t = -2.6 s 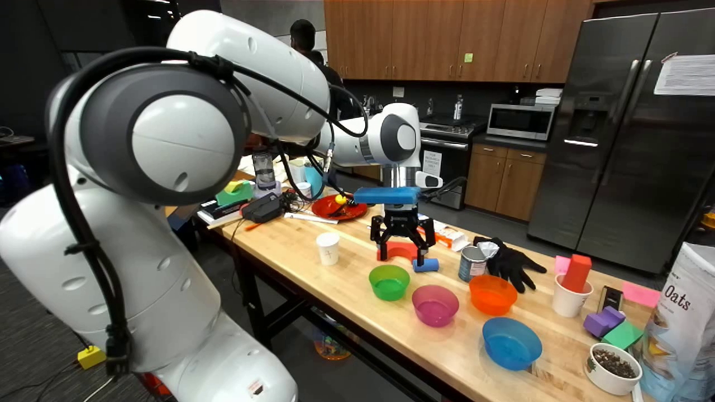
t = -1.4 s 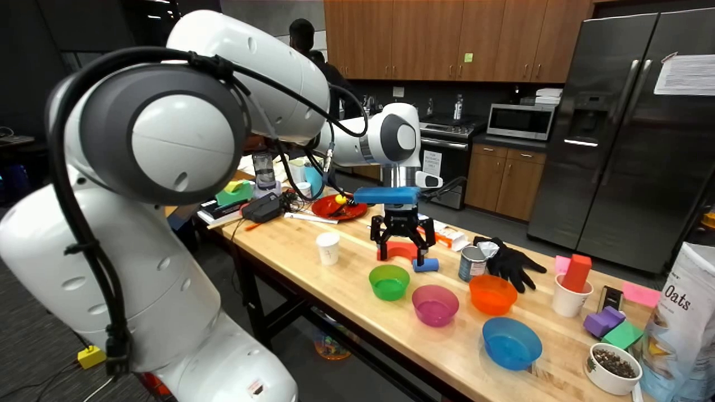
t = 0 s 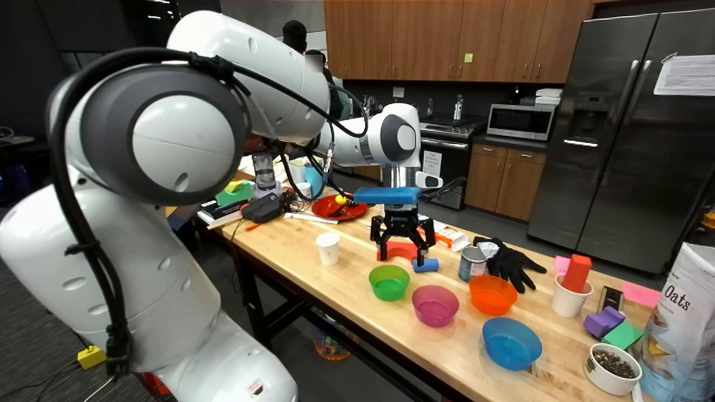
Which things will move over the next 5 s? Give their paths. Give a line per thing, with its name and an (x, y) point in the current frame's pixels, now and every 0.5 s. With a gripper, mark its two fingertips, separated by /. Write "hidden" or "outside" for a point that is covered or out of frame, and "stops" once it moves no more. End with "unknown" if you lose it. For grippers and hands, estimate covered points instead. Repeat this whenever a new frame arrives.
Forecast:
gripper: (420, 266)/(386, 261) (420, 266)/(386, 261) (420, 266)/(386, 261) (420, 266)/(386, 261) (420, 266)/(386, 261) (459, 267)/(421, 269) (491, 280)/(453, 289) (473, 305)/(438, 311) (472, 324)/(436, 328) (473, 327)/(442, 330) (468, 323)/(456, 324)

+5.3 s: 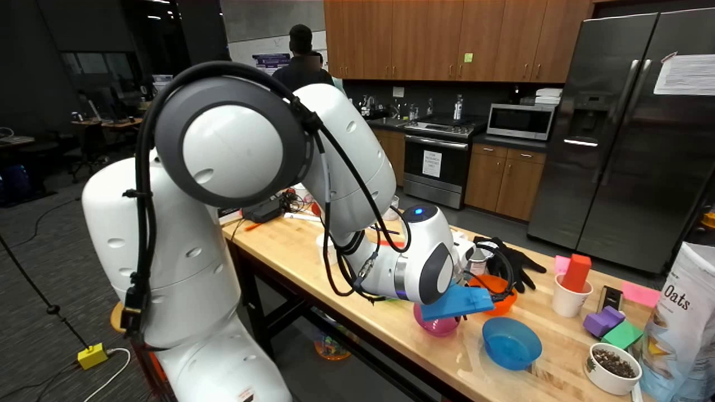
pink bowl: (437, 315) (448, 314) (466, 302) (474, 277) (471, 262) (468, 246) (451, 233) (422, 246) (425, 247) (430, 230) (414, 224)
gripper: (465, 318)/(459, 319) (470, 309)/(469, 309) (497, 296)/(496, 296) (496, 263)/(495, 264) (499, 238)/(498, 239) (495, 234)/(494, 236) (463, 212)/(462, 213) (431, 231)/(430, 232) (436, 231)/(436, 232) (443, 203)/(443, 204) (418, 204)/(418, 205)

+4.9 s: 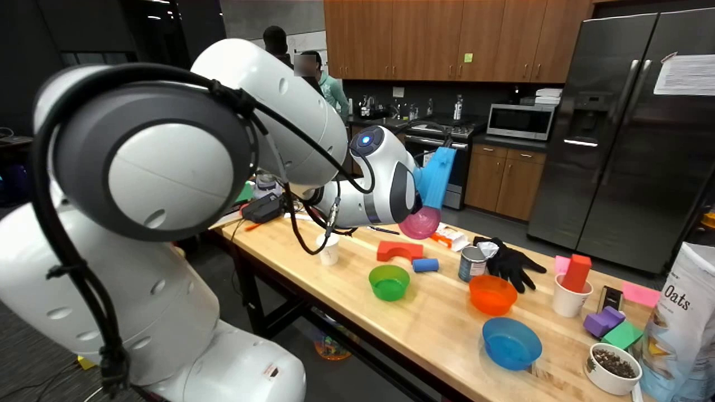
pink bowl: (419, 221) (400, 233) (383, 244) (379, 252) (382, 259) (384, 264) (382, 270) (380, 275) stops
gripper: (428, 200)/(428, 201) (401, 217)/(401, 218) (391, 230)/(391, 231) (390, 243)/(389, 244) (389, 245)/(389, 246) (406, 255)/(406, 256) (398, 263)/(397, 264) (395, 268)/(395, 269) (398, 265)/(389, 272) (401, 262)/(385, 274) (401, 271)/(396, 274)

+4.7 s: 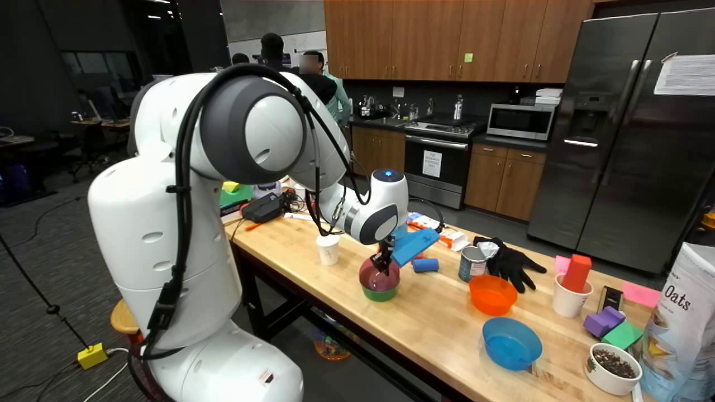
pink bowl: (379, 275) (378, 278) (378, 282) (377, 285) (375, 289) (374, 294) (374, 294) (376, 294) (383, 294) (390, 294) (398, 299)
green bowl: (380, 284) (380, 288) (380, 292) (379, 296) (375, 297) (374, 298) (374, 298) (376, 298) (383, 299) (391, 299) (400, 304)
gripper: (400, 264)/(387, 274) (402, 272)/(401, 273) (403, 271)/(402, 271) (391, 280)/(390, 281) (394, 281)/(385, 287) (405, 275)/(386, 288) (406, 275)/(385, 289) (405, 279)/(386, 291) (400, 284)/(394, 288) (400, 283)/(398, 284) (417, 287)/(416, 288)

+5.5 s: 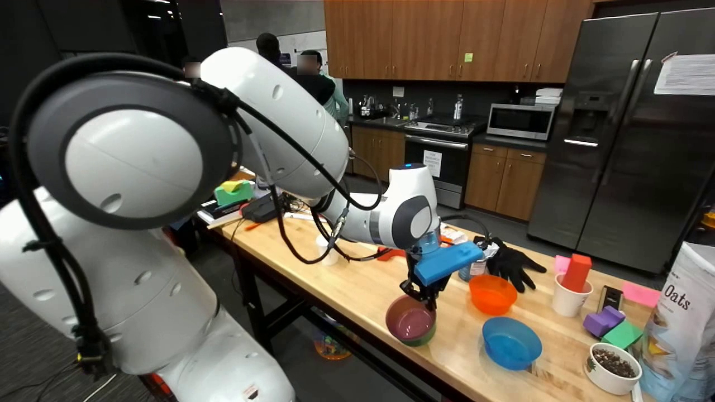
pink bowl: (410, 318) (420, 320) (431, 322) (441, 326) (450, 333) (460, 340) (490, 341) (512, 343) (511, 334) (507, 324) (495, 323)
green bowl: (413, 324) (425, 327) (437, 330) (448, 334) (458, 342) (467, 349) (500, 350) (522, 352) (519, 343) (513, 334) (496, 329)
blue bowl: (512, 344) (512, 344) (512, 344) (512, 344) (512, 344) (512, 344) (512, 344) (512, 343) (511, 341) (511, 340) (495, 332)
gripper: (433, 308)/(431, 309) (454, 304)/(452, 305) (453, 303)/(451, 304) (478, 322)/(475, 323) (492, 335)/(489, 336) (494, 335)/(491, 335) (552, 343)/(548, 343) (555, 345)/(552, 345) (585, 329)/(581, 329) (556, 319)/(552, 319) (521, 325)/(518, 324)

